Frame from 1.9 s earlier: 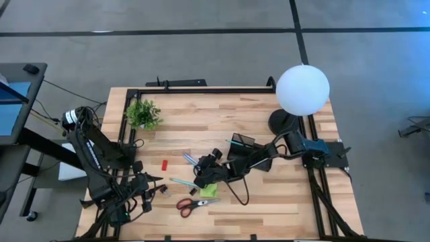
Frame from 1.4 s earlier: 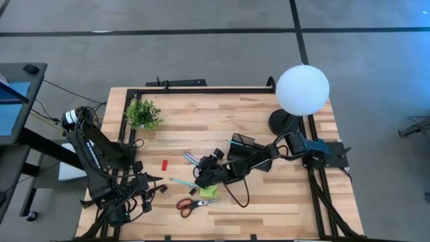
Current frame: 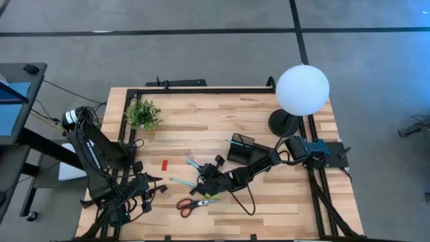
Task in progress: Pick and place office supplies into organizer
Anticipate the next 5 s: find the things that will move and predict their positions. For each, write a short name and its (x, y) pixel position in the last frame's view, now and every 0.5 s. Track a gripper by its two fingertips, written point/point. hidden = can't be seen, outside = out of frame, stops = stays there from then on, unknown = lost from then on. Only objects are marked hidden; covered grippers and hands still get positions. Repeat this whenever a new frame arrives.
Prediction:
light teal pen: (196, 166) (196, 166) (199, 165) (201, 164) (202, 165) (201, 165) (201, 166) (202, 169) hidden (249, 184) (249, 184)
robot's right gripper: (197, 167)/(198, 166) (197, 169)/(197, 169) (196, 173)/(199, 167) (202, 171)/(206, 164) (205, 170)/(209, 164) (207, 167)/(208, 166) (205, 173)/(205, 172) (206, 169)/(206, 169) (225, 154)/(225, 154) (219, 184)/(220, 181) (240, 181)/(243, 175)

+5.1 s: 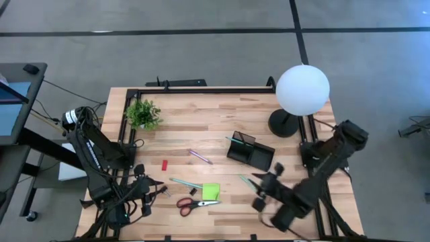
light teal pen: (249, 184) (249, 183) (248, 184) (247, 184) (247, 186) (249, 184) (241, 160) hidden hidden hidden hidden
robot's right gripper: (248, 179)/(251, 174) (252, 198)/(254, 192) (249, 195)/(253, 187) (252, 195)/(256, 188) (251, 189)/(253, 186) (252, 186)/(253, 185) (242, 166)/(243, 165) (249, 152)/(250, 151) (254, 150)/(255, 149) (253, 151)/(255, 147) (249, 152)/(252, 147)

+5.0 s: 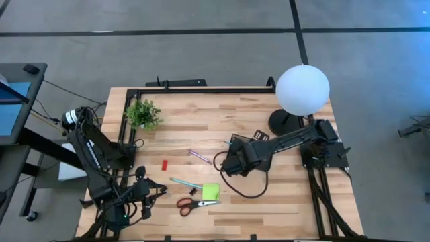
robot's right gripper: (249, 152)/(252, 147) (223, 173)/(225, 169) (229, 192)/(231, 189) (243, 174)/(246, 170) (231, 175)/(233, 172) (214, 171)/(215, 167) (203, 166)/(204, 162) (202, 167)/(205, 159) (204, 167)/(208, 159) (206, 172)/(210, 165) (204, 165)/(209, 158)

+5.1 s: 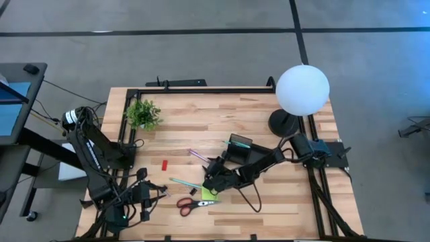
purple pen: (200, 157) (200, 157) (200, 156) (200, 156) (200, 156) (200, 156) (200, 156) (200, 161) (208, 157) (231, 146) hidden
thin teal pen: (235, 144) (235, 144) (235, 140) (236, 137) stops
robot's right gripper: (202, 166)/(207, 159) (203, 178)/(207, 171) (211, 170)/(216, 165) (207, 161)/(212, 156) (205, 159)/(209, 153) (199, 161)/(202, 156) (199, 159)/(201, 156) (198, 164)/(198, 163) (203, 160)/(204, 159) (226, 145)/(227, 144) (254, 140)/(255, 140)

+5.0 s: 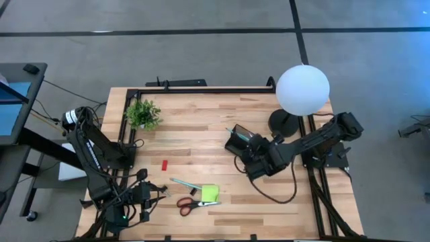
long teal pen: (186, 183) (186, 183) (186, 183) (186, 183) (186, 183) (186, 183) (186, 183) (186, 183) (186, 183) (187, 182) (192, 172)
robot's left gripper: (165, 190)/(166, 196) (165, 190)/(166, 196) (165, 191)/(166, 197) (165, 191)/(166, 197) (167, 186)/(168, 192) (162, 187)/(163, 193) (164, 177)/(166, 182) (168, 177)/(169, 182) (175, 177)/(177, 182) (180, 170)/(182, 175) (183, 163)/(185, 167)
robot's right gripper: (254, 140)/(255, 140) (251, 142)/(251, 141) (246, 135)/(248, 132) (241, 136)/(245, 131) (211, 153)/(213, 147) (206, 193)/(208, 187) (199, 190)/(201, 184) (196, 185)/(199, 180) stops

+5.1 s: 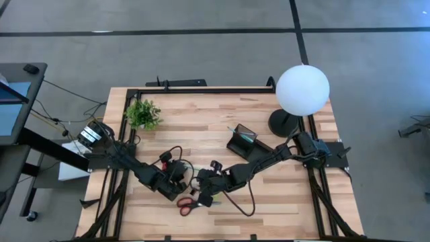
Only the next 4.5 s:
green sticky notes: (214, 191) (217, 187) (217, 187) (216, 187) (216, 187) (216, 187) (214, 186) (211, 184) (208, 182) (206, 180)
robot's left gripper: (184, 163)/(186, 167) (184, 162)/(187, 166) (184, 162)/(186, 166) (184, 162)/(186, 166) (188, 169)/(191, 174) (188, 172)/(190, 177) (181, 178)/(183, 184) stops
robot's right gripper: (198, 184)/(200, 179) (202, 169)/(204, 164) (205, 173)/(207, 168) (210, 171)/(212, 166) (211, 170)/(213, 166) (210, 170)/(212, 165) (210, 169)/(212, 164) (207, 166)/(208, 161) (198, 166)/(199, 162) (199, 165)/(199, 161)

